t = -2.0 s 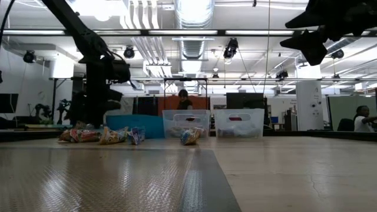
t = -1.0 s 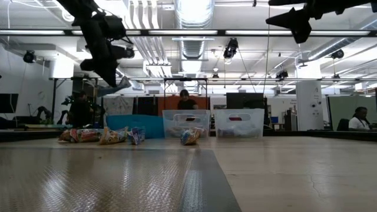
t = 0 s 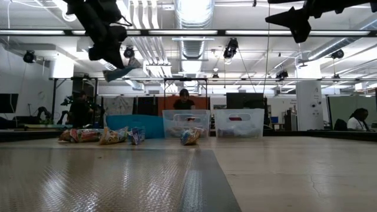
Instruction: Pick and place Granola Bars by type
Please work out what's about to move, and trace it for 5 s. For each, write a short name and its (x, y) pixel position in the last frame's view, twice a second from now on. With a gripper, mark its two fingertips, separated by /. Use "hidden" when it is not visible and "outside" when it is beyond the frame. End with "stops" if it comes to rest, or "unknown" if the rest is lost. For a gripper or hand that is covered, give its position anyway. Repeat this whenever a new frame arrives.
blue and white granola bar: (121, 71) (138, 76) (144, 93) (147, 110) hidden hidden hidden hidden hidden hidden hidden
robot's left gripper: (124, 68)/(124, 68) (138, 72)/(138, 72) (144, 96)/(144, 96) (147, 112)/(147, 112) (145, 123)/(145, 123) (146, 119)/(145, 120) (149, 111)/(148, 112) (166, 75)/(166, 76) (176, 58)/(178, 55) (182, 61)/(190, 55) (151, 92)/(164, 89)
robot's right gripper: (267, 5)/(264, 21) (266, 3)/(264, 19) (267, 3)/(264, 19) (267, 4)/(264, 20) (268, 7)/(266, 23) (271, 5)/(267, 22) (270, 7)/(267, 24) (270, 6)/(267, 23) (280, 2)/(274, 18) (294, 7)/(287, 23) (294, 7)/(287, 24)

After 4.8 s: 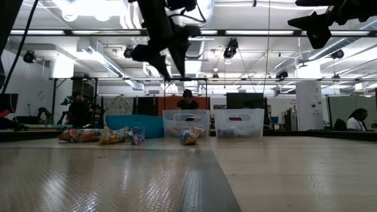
blue and purple granola bar: (136, 135) (136, 135) (136, 135) (133, 135) (154, 118) (198, 65) (219, 26) hidden hidden hidden hidden
robot's left gripper: (171, 77)/(182, 72) (128, 111)/(144, 110) (127, 127)/(144, 125) (128, 139)/(142, 137) (148, 129)/(148, 128) (200, 59)/(200, 58) (212, 17)/(212, 17) outside outside outside outside
robot's right gripper: (294, 7)/(287, 24) (295, 6)/(288, 23) (295, 5)/(288, 23) (296, 4)/(289, 22) outside/(286, 17) outside/(268, 6) outside/(244, 1) outside outside outside outside

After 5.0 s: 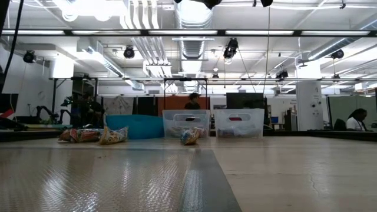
blue and purple granola bar: hidden hidden hidden (229, 33) (234, 79) (235, 104) (236, 121) (237, 127) stops
robot's left gripper: outside outside (203, 3)/outside (173, 16)/(177, 4) outside (138, 7)/outside (136, 5)/outside (135, 4)/outside (135, 3)/outside (138, 3)/outside (155, 41)/(162, 27)
robot's right gripper: outside outside outside (227, 21)/(227, 21) (223, 70)/(223, 70) (227, 97)/(227, 97) (225, 115)/(225, 115) (231, 127)/(229, 127) (223, 104)/(221, 103) (195, 25)/(197, 33) (239, 9)/(234, 24)

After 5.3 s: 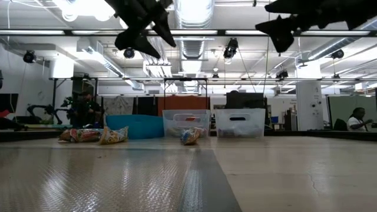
yellow and blue granola bar: (191, 136) (191, 136) (191, 136) (191, 136) (190, 136) (190, 128) (199, 75) (166, 62) (151, 85) (136, 107) hidden
robot's left gripper: (160, 53)/(173, 42) (160, 90)/(179, 81) (176, 111)/(197, 102) (181, 121)/(204, 114) (176, 139)/(199, 135) (191, 126)/(192, 125) (193, 72)/(193, 72) (155, 64)/(155, 64) (136, 80)/(136, 80) (131, 107)/(131, 107) (123, 121)/(123, 121)
robot's right gripper: (263, 11)/(255, 27) (287, 23)/(276, 39) (298, 42)/(288, 57) (302, 47)/(291, 61) (303, 55)/(293, 70) (303, 60)/(294, 74) stops

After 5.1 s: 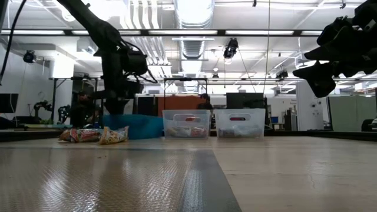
orange and blue granola bar: (78, 135) (78, 135) (78, 135) (78, 135) (78, 135) (78, 135) (78, 135) (78, 135) (77, 135) (82, 127) (110, 90)
robot's left gripper: (122, 122)/(122, 122) (117, 123)/(115, 123) (129, 109)/(126, 110) (137, 68)/(140, 66) (129, 67)/(134, 64) (106, 91)/(112, 89) (95, 110)/(101, 108) (87, 123)/(97, 123) (87, 127)/(95, 128) (86, 130)/(87, 130) (100, 93)/(100, 93)

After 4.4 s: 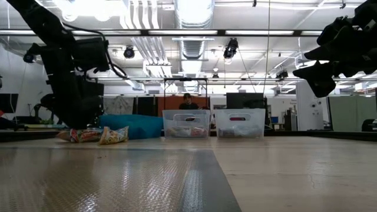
orange and blue granola bar: (76, 135) (104, 98) (132, 76) (143, 87) hidden hidden hidden hidden hidden hidden hidden
yellow granola bar: (114, 136) (114, 136) (114, 136) (114, 136) (114, 136) (114, 136) (114, 136) (114, 136) (114, 136) (114, 136) (116, 124)
robot's left gripper: (85, 131)/(88, 131) (88, 106)/(88, 106) (134, 71)/(134, 71) (143, 91)/(143, 91) (144, 117)/(144, 117) (143, 126)/(143, 126) (142, 109)/(141, 111) (124, 69)/(133, 70) (114, 68)/(130, 66) (111, 102)/(130, 100) (109, 130)/(130, 129)

